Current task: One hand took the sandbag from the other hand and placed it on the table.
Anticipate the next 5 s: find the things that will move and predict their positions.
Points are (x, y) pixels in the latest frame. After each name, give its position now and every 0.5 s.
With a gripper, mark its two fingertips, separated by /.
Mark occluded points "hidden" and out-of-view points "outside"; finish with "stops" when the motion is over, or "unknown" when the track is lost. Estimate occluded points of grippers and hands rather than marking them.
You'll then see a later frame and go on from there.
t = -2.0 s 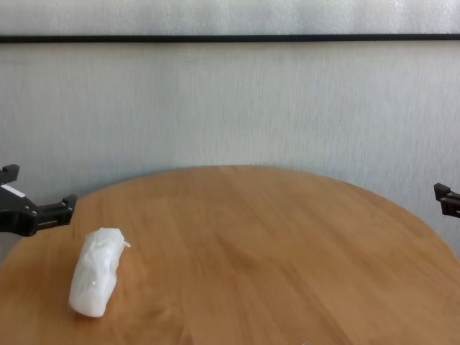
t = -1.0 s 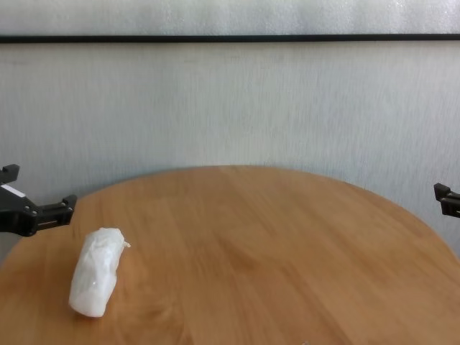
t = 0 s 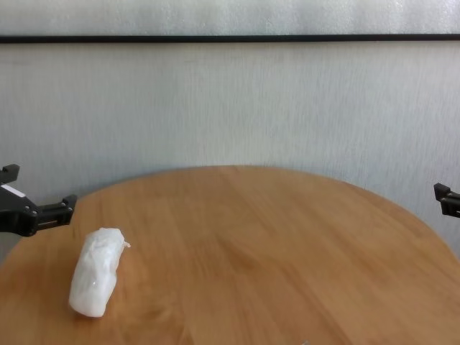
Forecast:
robot's left gripper: (15, 158)/(70, 187) (15, 161)/(70, 186) (24, 187)/(82, 203) (48, 208)/(108, 221) (49, 228)/(109, 242) (47, 241)/(108, 254) (54, 246)/(113, 260) (55, 253)/(112, 265) (54, 258)/(111, 270) (54, 264)/(111, 275) (56, 265)/(112, 276)

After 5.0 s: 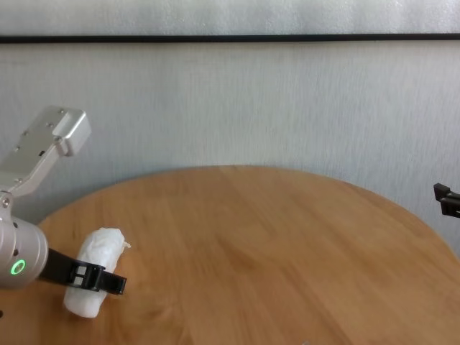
white wrapped sandbag: (93, 272) (92, 272) (91, 272) (88, 271) (90, 271) (91, 271) (95, 268) (113, 247) (153, 201) (205, 159) (248, 138)
robot's left gripper: (56, 264)/(113, 276) (56, 263)/(113, 274) (59, 264)/(110, 274) (65, 265)/(104, 273) (68, 266)/(100, 272) (70, 267)/(98, 272) (75, 264)/(102, 270) (93, 244)/(119, 250) (135, 196)/(160, 203) (184, 156)/(209, 163) (223, 135)/(250, 142)

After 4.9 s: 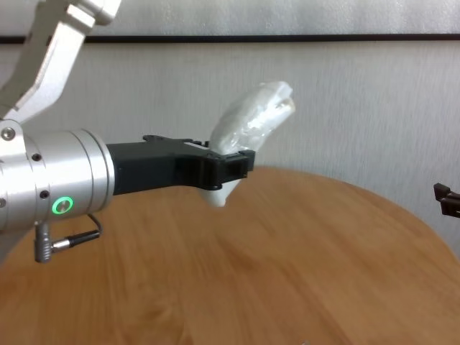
white wrapped sandbag: (244, 141) (259, 130) (277, 129) (272, 132) stops
robot's left gripper: (213, 140)/(239, 147) (237, 128)/(265, 136) (248, 126)/(276, 133) stops
robot's right gripper: (432, 189)/outside (432, 189)/outside (432, 189)/outside (426, 175)/outside (423, 121)/outside (409, 64)/(434, 100) (357, 39)/(370, 93) (321, 48)/(334, 105) (297, 56)/(311, 112) (276, 63)/(292, 118) (267, 73)/(284, 126)

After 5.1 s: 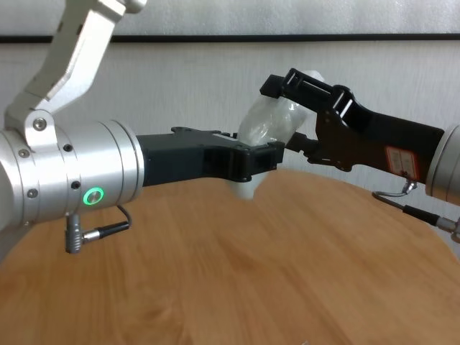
white wrapped sandbag: (273, 132) (273, 132) (272, 134) (272, 134) (273, 134) (273, 133) (276, 134) (293, 134) (319, 135) (371, 147) (401, 179)
robot's left gripper: (249, 128)/(277, 135) (249, 128)/(277, 135) (249, 128)/(277, 135) (249, 128)/(277, 135) (249, 128)/(277, 135) (249, 127)/(277, 135) (247, 127)/(280, 136) (239, 125)/(288, 138) (213, 122)/(271, 137) (147, 122)/(206, 131) (92, 128)/(154, 134)
robot's right gripper: (266, 74)/(283, 127) (267, 76)/(282, 123) (269, 82)/(280, 116) (271, 84)/(280, 114) (271, 83)/(281, 113) (272, 82)/(281, 113) (272, 83)/(281, 113) (280, 85)/(291, 114) (315, 93)/(327, 116) (366, 108)/(382, 126) (383, 144)/(402, 158)

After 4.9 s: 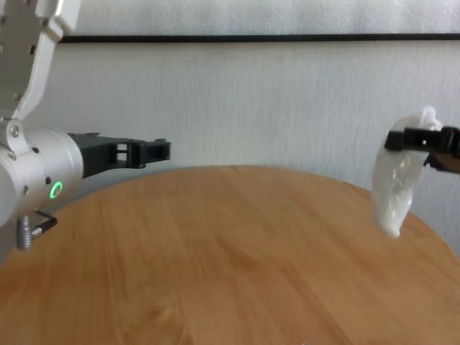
white wrapped sandbag: (400, 171) (404, 208) (402, 223) (391, 221) (379, 225) (349, 230) (321, 236) (314, 248) (309, 258) stops
robot's left gripper: (99, 127)/(160, 134) (80, 130)/(143, 136) (84, 130)/(147, 136) (86, 129)/(149, 136) (87, 129)/(149, 136) (87, 129)/(150, 135) (84, 130)/(146, 136) (66, 129)/(130, 133) (67, 118)/(131, 122) (86, 120)/(149, 124) (89, 122)/(152, 127)
robot's right gripper: (382, 136)/(401, 151) (382, 177)/(403, 188) (376, 194)/(398, 202) (362, 194)/(384, 200) (358, 195)/(383, 201) (355, 194)/(389, 201) (346, 182)/(385, 190) (307, 144)/(345, 151) (250, 127)/(290, 133) (228, 126)/(268, 132) (227, 126)/(268, 132)

